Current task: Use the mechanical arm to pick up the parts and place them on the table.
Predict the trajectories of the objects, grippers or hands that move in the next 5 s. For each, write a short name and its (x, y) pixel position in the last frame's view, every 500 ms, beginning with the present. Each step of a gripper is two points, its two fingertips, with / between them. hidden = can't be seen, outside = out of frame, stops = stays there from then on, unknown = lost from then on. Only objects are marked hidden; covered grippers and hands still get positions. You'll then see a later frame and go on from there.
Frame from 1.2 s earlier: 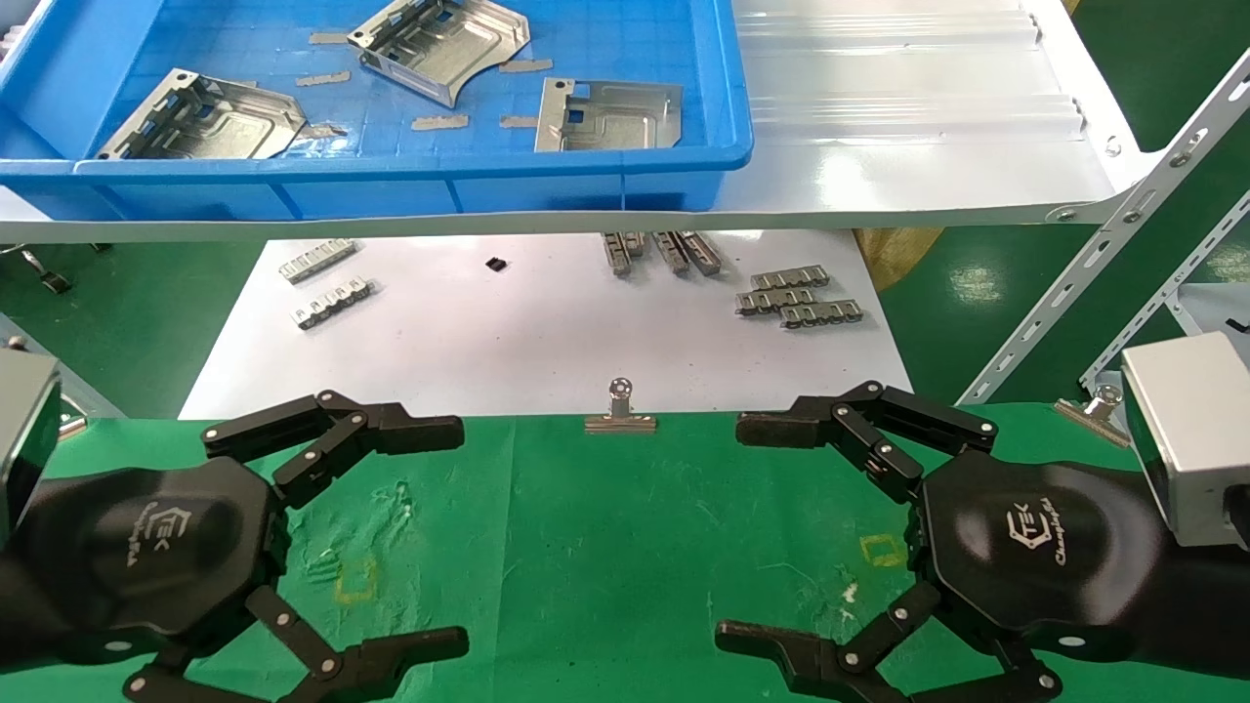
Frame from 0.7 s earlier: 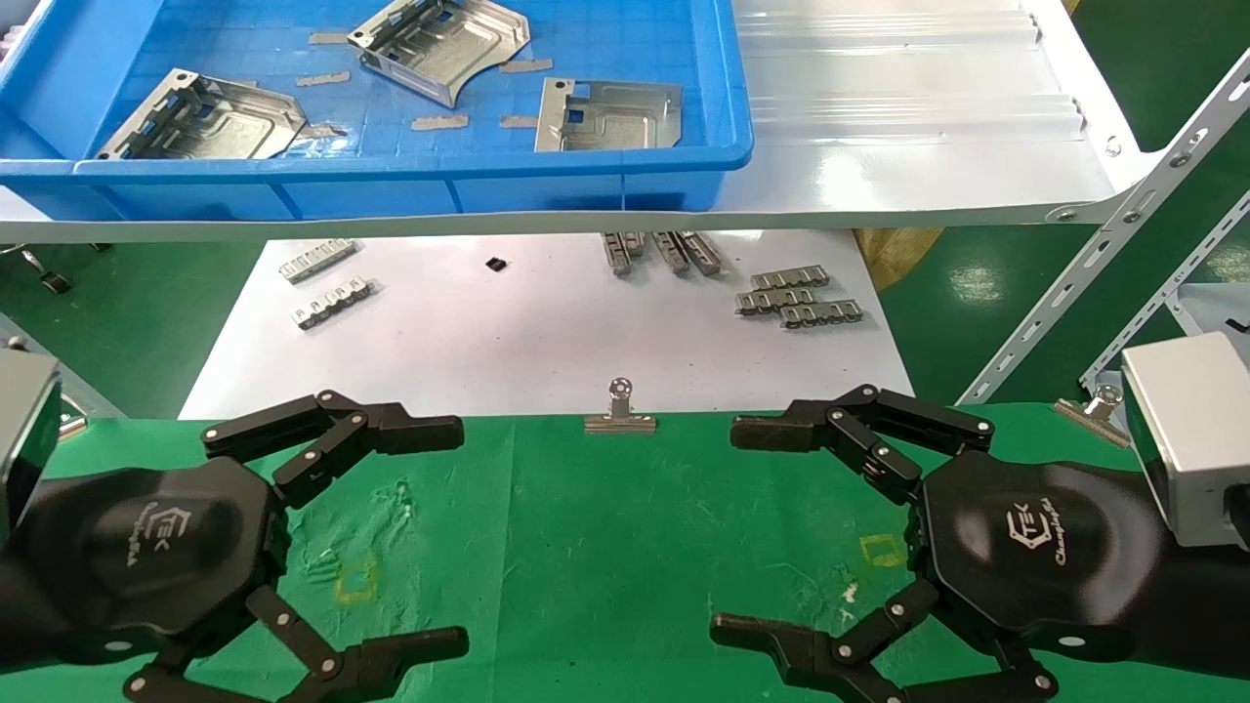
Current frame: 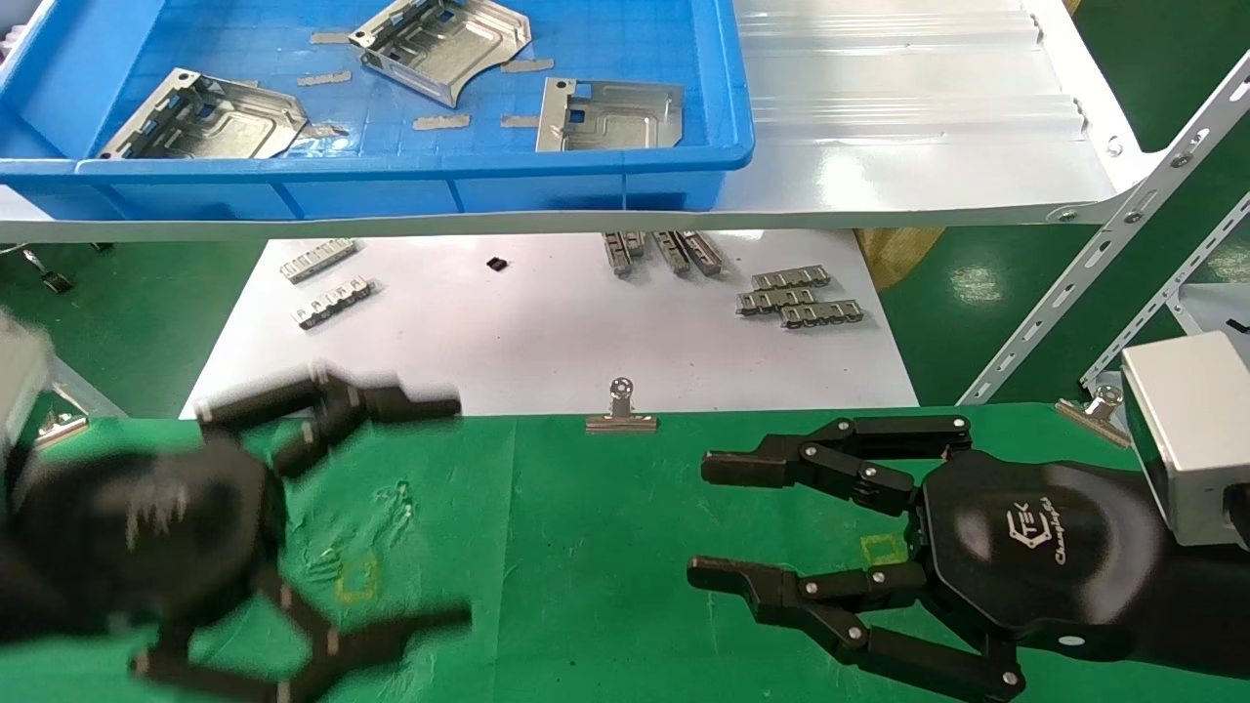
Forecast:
stamped silver metal bracket: (441, 43) (441, 43) (441, 43) (440, 43) (437, 43) (476, 34) (463, 181) (385, 417) (354, 532) (352, 568) (352, 568)
robot's left gripper: (452, 479)/(433, 330) (494, 60)/outside (461, 21)/outside (436, 22)/outside (422, 19)/(397, 2) outside (488, 103)/(483, 86) (410, 382)/(409, 367) (376, 498)/(377, 485) (379, 514)/(381, 496) (389, 511)/(385, 462)
robot's right gripper: (702, 590)/(711, 465) (693, 544)/(696, 501) (693, 528)/(693, 517) (693, 527)/(693, 517) (693, 527)/(693, 517) (693, 541)/(696, 504) (699, 582)/(708, 471) (718, 627)/(728, 441) (726, 640)/(736, 433) stops

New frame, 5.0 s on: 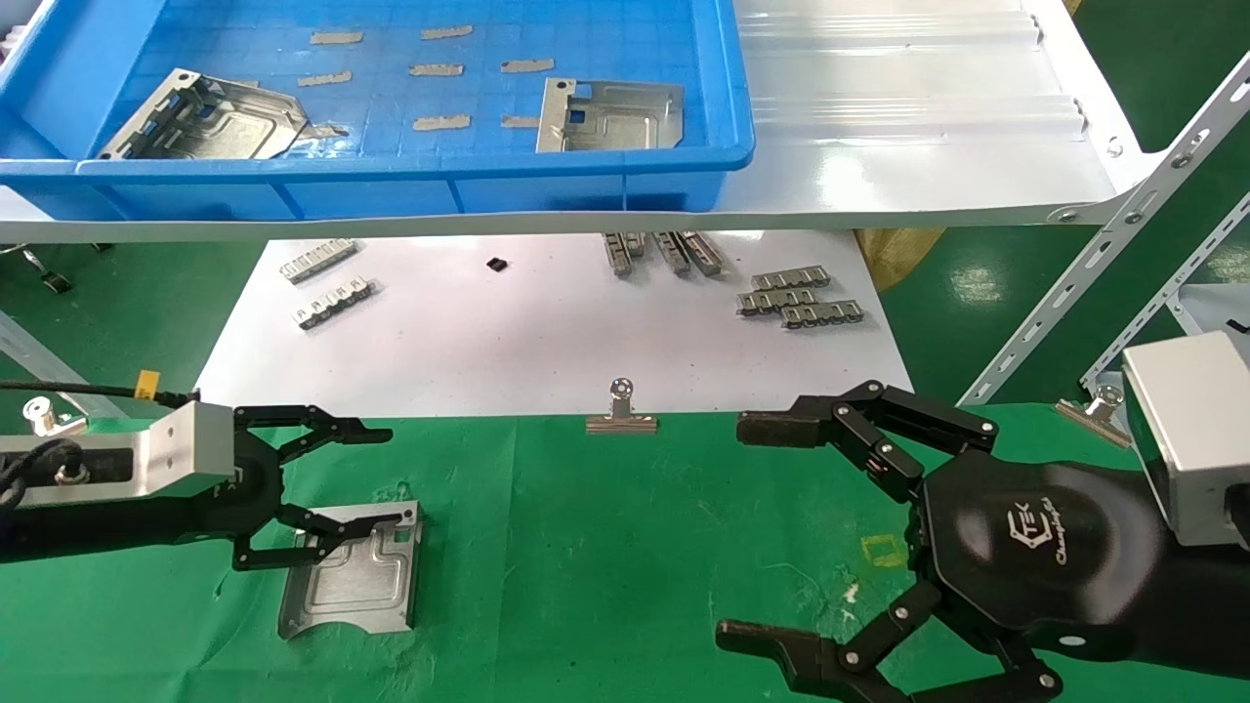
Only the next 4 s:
robot's left gripper: (389, 511)/(385, 462) (395, 521)/(387, 437) (416, 516)/(401, 414) (432, 525)/(416, 408) (440, 574)/(431, 429) (441, 651)/(442, 469) (441, 644)/(441, 466) stops

